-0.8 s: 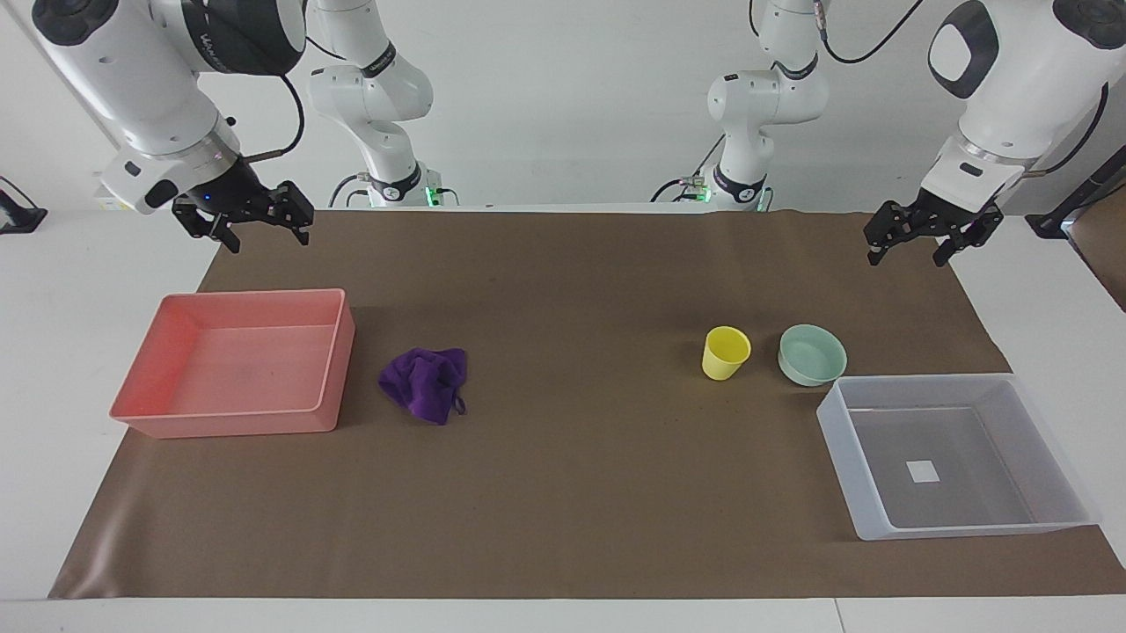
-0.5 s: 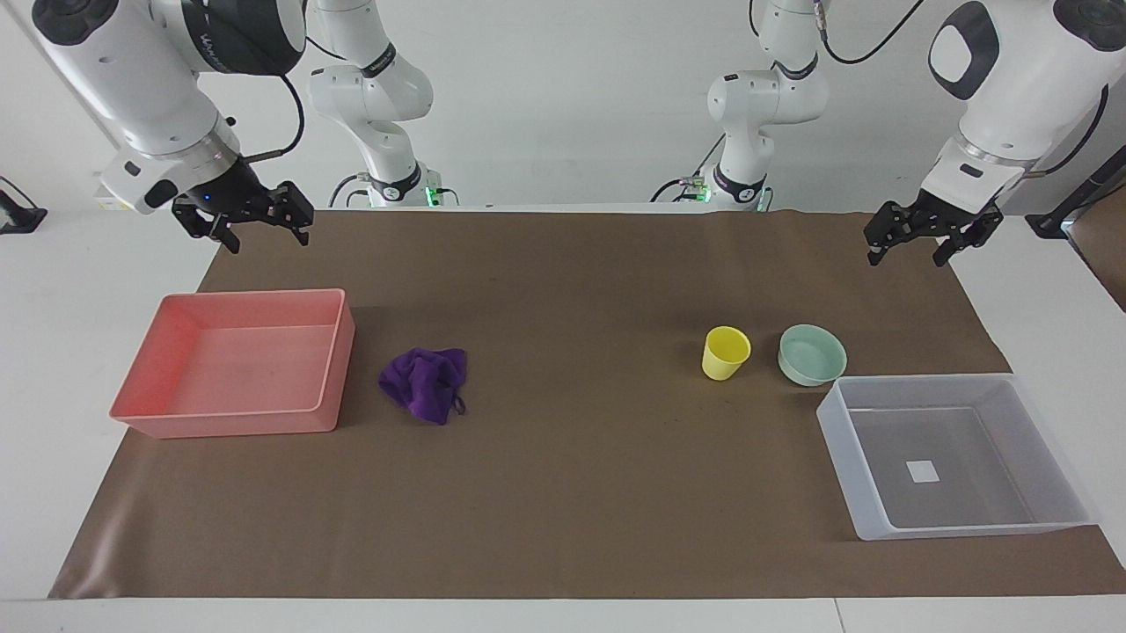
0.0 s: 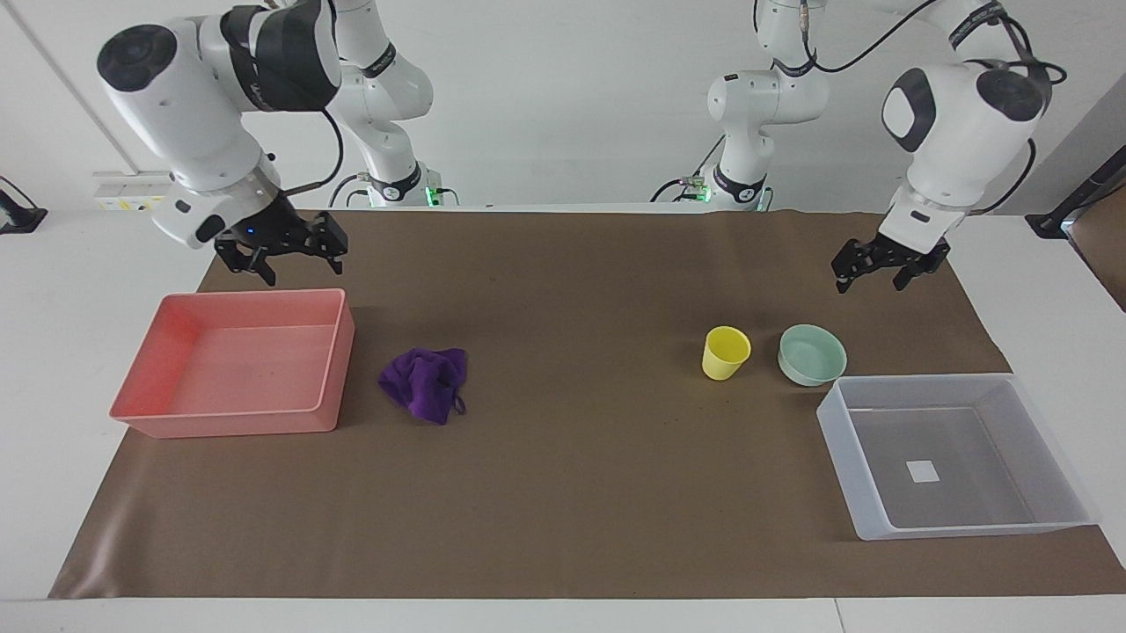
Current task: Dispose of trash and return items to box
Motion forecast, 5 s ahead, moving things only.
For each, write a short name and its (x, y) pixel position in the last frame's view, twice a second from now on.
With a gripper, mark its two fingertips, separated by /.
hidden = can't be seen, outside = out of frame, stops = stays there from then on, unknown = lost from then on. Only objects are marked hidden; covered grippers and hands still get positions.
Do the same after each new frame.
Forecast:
purple cloth: (426, 383) (426, 383) (426, 384) (421, 379) (365, 330) (274, 298) (257, 322) (275, 351) (287, 360) stops
green bowl: (811, 355) (811, 355) (810, 353) (821, 327) (881, 328) (919, 421) (926, 458) stops
yellow cup: (725, 352) (725, 352) (725, 352) (725, 352) (725, 352) (725, 352) (725, 352) (725, 352) (725, 352) (732, 351) (777, 356)
robot's left gripper: (841, 292)/(893, 289) (814, 337)/(858, 330) (812, 365)/(833, 360) (840, 331)/(841, 330) (895, 305)/(897, 305) (953, 427)/(954, 426) (943, 458)/(961, 448) (912, 379)/(957, 362) (733, 344)/(779, 335) (737, 348)/(752, 345) (751, 355)/(753, 355)
robot's right gripper: (278, 283)/(339, 272) (372, 354)/(425, 338) (401, 386)/(445, 373) (412, 384)/(417, 383) (358, 322)/(363, 321) (257, 287)/(263, 287) (226, 306)/(231, 305) (263, 346)/(269, 345) (250, 342)/(296, 336) (263, 312)/(321, 304) (244, 244)/(306, 236)

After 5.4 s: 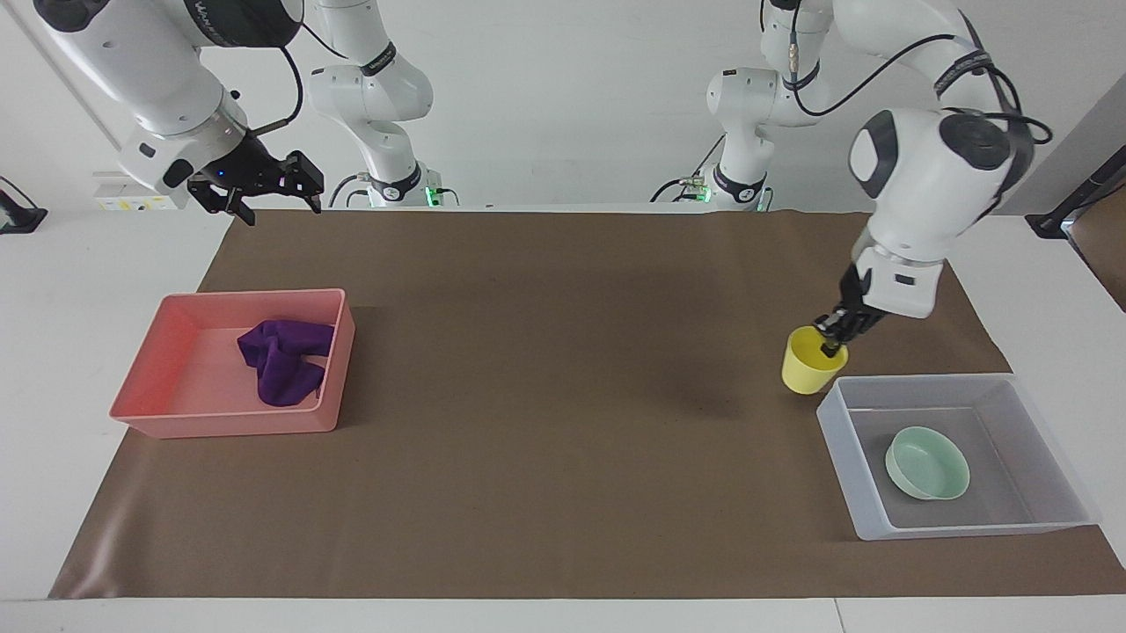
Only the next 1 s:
yellow cup: (813, 360) (931, 416) (940, 453)
robot's left gripper: (840, 355)/(842, 354) (974, 411)/(976, 410) (946, 449)/(953, 445)

